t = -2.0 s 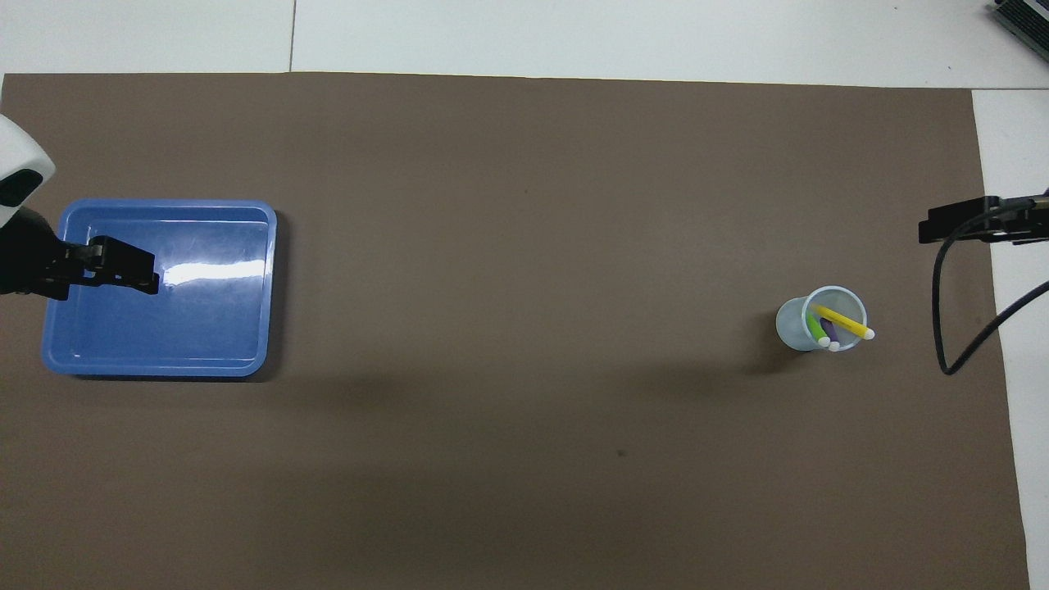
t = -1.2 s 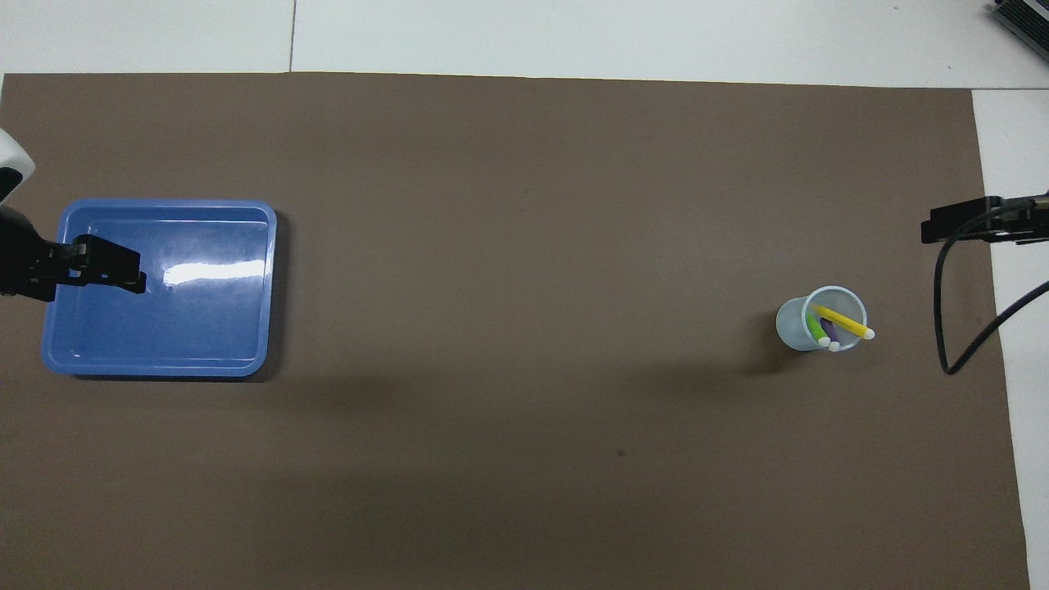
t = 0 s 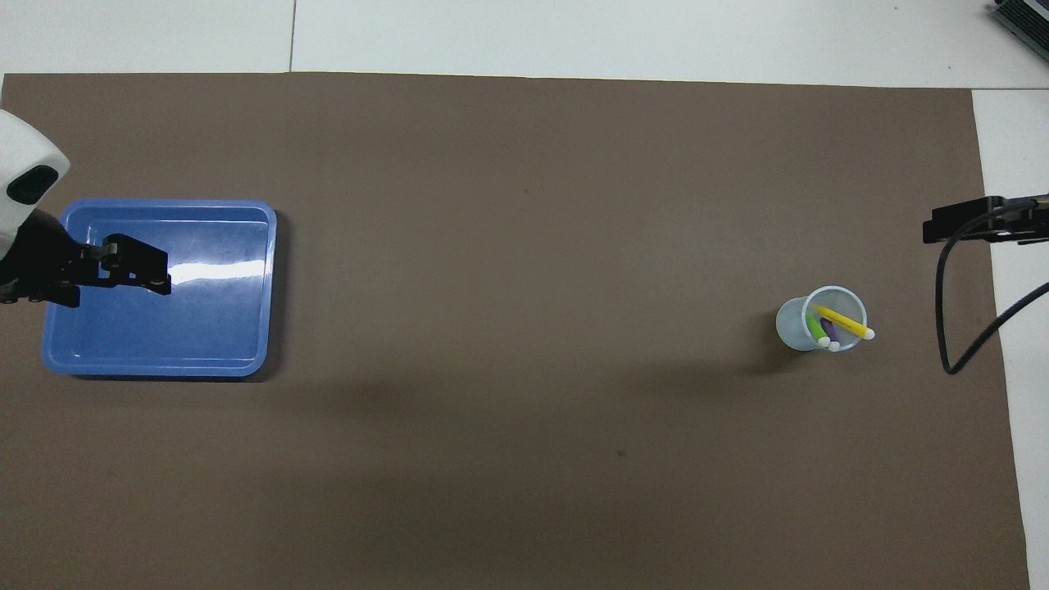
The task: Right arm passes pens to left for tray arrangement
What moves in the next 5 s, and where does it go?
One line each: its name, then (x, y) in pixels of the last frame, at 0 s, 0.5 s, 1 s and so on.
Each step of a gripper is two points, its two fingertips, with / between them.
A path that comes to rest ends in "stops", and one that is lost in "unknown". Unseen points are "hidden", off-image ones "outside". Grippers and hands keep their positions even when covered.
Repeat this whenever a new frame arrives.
robot's left gripper: (161, 284)/(75, 296) (186, 281)/(101, 311) (189, 281)/(107, 321) (210, 278)/(142, 336) (235, 271)/(183, 341) (282, 266)/(246, 342) (302, 275)/(268, 351) (340, 273)/(310, 352) (341, 270)/(313, 349) (358, 257)/(343, 341) (384, 253)/(374, 338)
robot's right gripper: (1021, 233)/(932, 232) (1013, 230)/(924, 231) (1007, 230)/(919, 230) (997, 235)/(911, 236) (978, 246)/(895, 246) (942, 259)/(865, 260) (904, 267)/(833, 269) (895, 273)/(827, 279) (889, 277)/(823, 284) (898, 277)/(832, 286) (901, 282)/(836, 292)

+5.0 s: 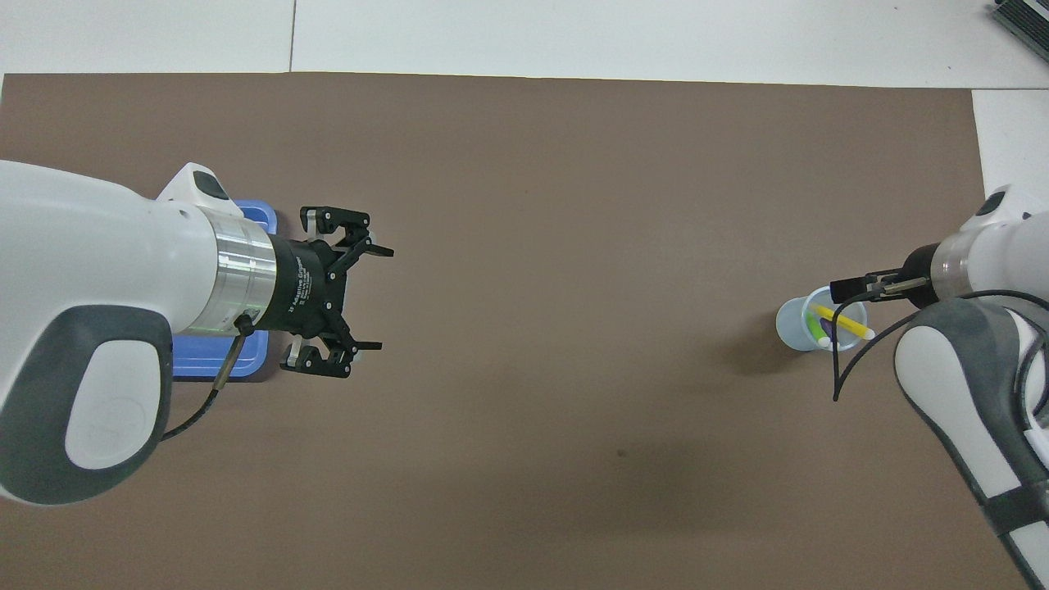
robot's right gripper: (902, 282)/(837, 291) (893, 291)/(830, 301) (889, 295)/(826, 307) (888, 301)/(830, 313) (888, 305)/(831, 317) (880, 310)/(832, 322) (868, 316)/(836, 324) (862, 320)/(836, 327) (871, 321)/(841, 330) (862, 324)/(849, 328) (863, 324)/(851, 328)

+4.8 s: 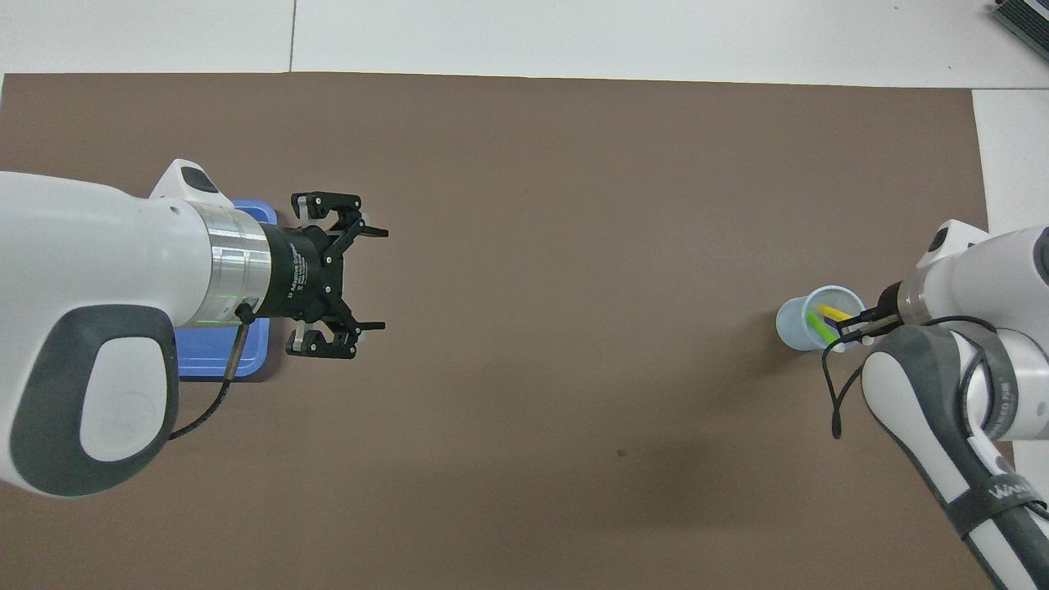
yellow pen: (841, 316) (845, 310) (849, 309) (859, 313) (870, 320) (865, 324) (819, 319) (755, 322) (689, 336) (648, 337) (615, 343)
robot's left gripper: (379, 234)/(377, 318) (382, 236)/(379, 320) (390, 244)/(387, 327) (398, 249)/(393, 332) (411, 256)/(406, 340) (419, 260)/(414, 344) (422, 261)/(419, 345) (429, 261)/(430, 343) (444, 265)/(444, 347) (488, 276)/(491, 360) (564, 294)/(575, 381)
robot's right gripper: (861, 325)/(849, 328) (871, 320)/(858, 324) (876, 318)/(863, 322) (891, 322)/(878, 326) (912, 330)/(898, 334) (915, 336)/(901, 341) (867, 333)/(855, 338) (800, 333)/(790, 338) (731, 347)/(722, 354) (694, 351)/(686, 359) (658, 358)/(652, 366)

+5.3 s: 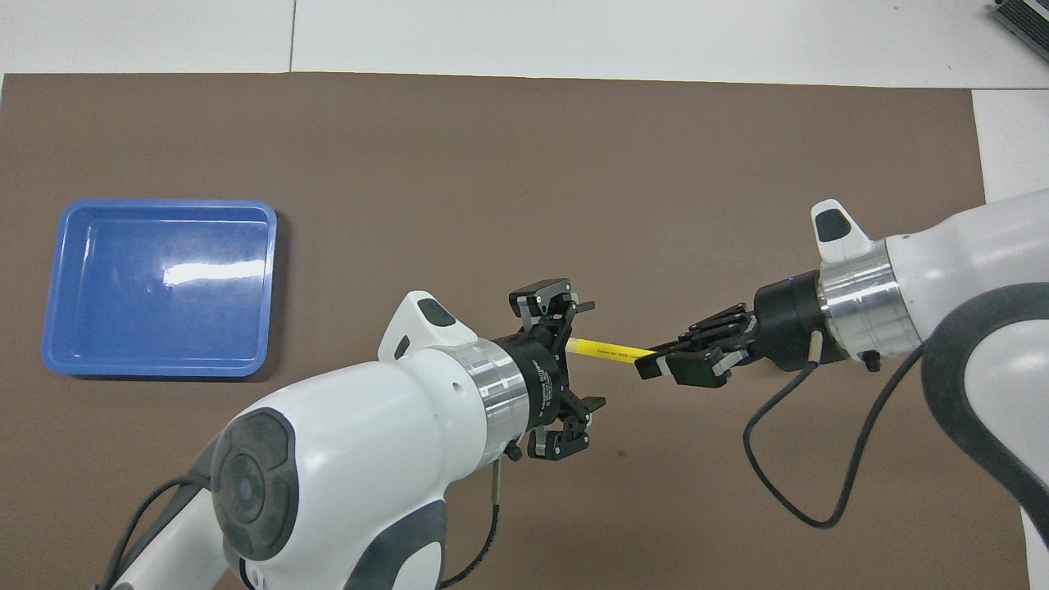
yellow pen: (600, 349) (592, 349) (592, 349) (592, 349) (592, 352) (592, 352) (592, 354) (592, 354) (590, 358) (492, 329) (345, 305)
robot's left gripper: (587, 307)/(598, 394) (601, 324)/(606, 404) (603, 330)/(605, 398) (601, 331)/(603, 384) (603, 338)/(604, 366) (603, 340)/(603, 369) (601, 342)/(601, 362) (601, 344)/(600, 359) (597, 347)/(596, 362) (494, 319)/(490, 333) (347, 289)/(339, 301)
robot's right gripper: (647, 362)/(641, 369) (639, 362)/(633, 369) (639, 362)/(633, 369) (639, 362)/(633, 369) (639, 363)/(633, 371) (638, 363)/(632, 371) (637, 364)/(631, 371) (637, 364)/(631, 372) (646, 346)/(622, 372) (657, 340)/(624, 375) (712, 324)/(670, 359)

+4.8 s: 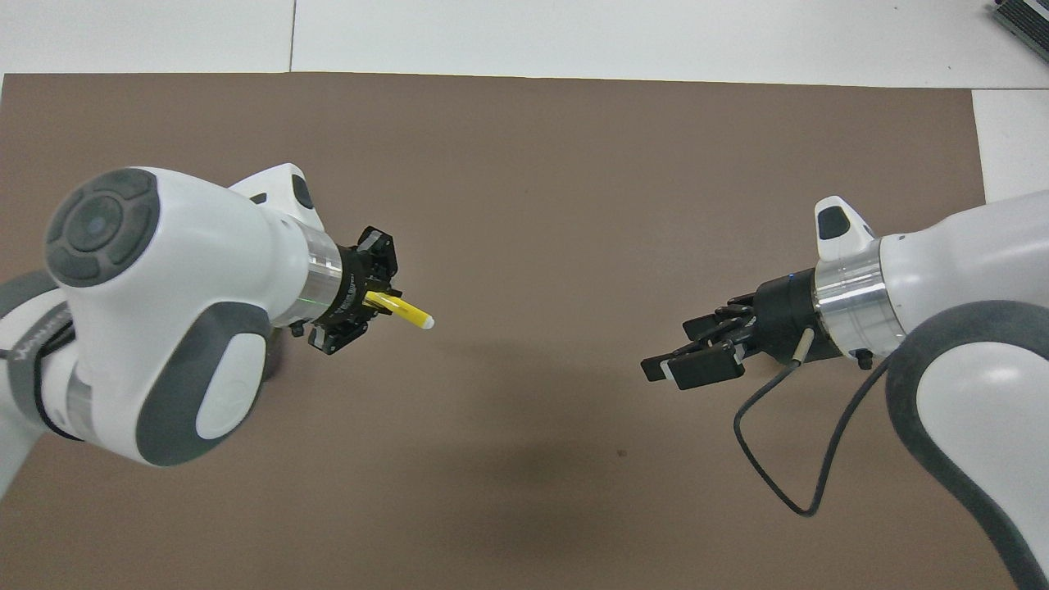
yellow pen: (390, 303) (241, 309) (108, 313) (104, 296) (104, 279) (103, 270) (95, 271) (85, 273) (84, 274) hidden hidden
robot's left gripper: (387, 290)/(380, 303) (245, 299)/(235, 309) (118, 310)/(105, 314) (113, 291)/(100, 292) (93, 273)/(81, 273) (109, 267)/(98, 267) (120, 270)/(87, 271) (122, 264)/(58, 269) (150, 270)/(83, 292) (240, 268)/(184, 313) (356, 286)/(309, 345)
robot's right gripper: (689, 333)/(651, 369) (761, 313)/(712, 348) (820, 298)/(763, 335) (858, 291)/(796, 328) (864, 301)/(801, 332) (866, 311)/(805, 340) (863, 321)/(803, 350) (857, 328)/(804, 354) (850, 335)/(808, 356) (862, 336)/(825, 355) (862, 336)/(826, 355)

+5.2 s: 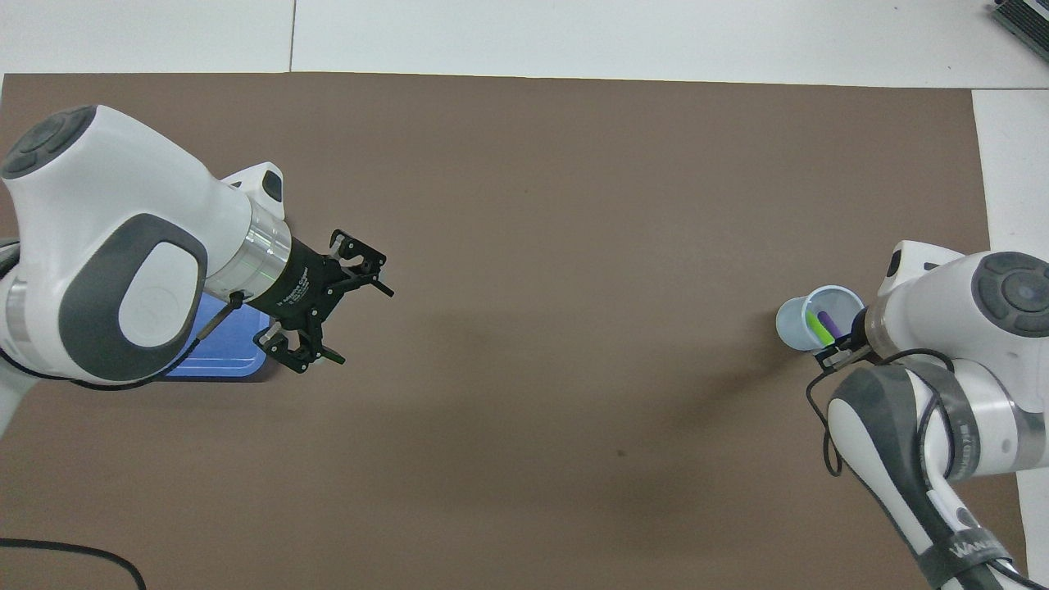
purple pen: (829, 326) (829, 326) (827, 325) (825, 325) (825, 324) (836, 323) (857, 325) (882, 328) (864, 326) (792, 331) (731, 344)
robot's left gripper: (385, 291)/(340, 353) (450, 279)/(417, 353) stops
robot's right gripper: (859, 338)/(827, 354) (854, 340)/(830, 353) (852, 341)/(829, 353) (845, 343)/(834, 349) (846, 342)/(834, 348) (860, 338)/(848, 344) (884, 340)/(872, 347) (917, 343)/(904, 350) (909, 345)/(896, 352) (837, 350)/(826, 357) (775, 365)/(766, 372)

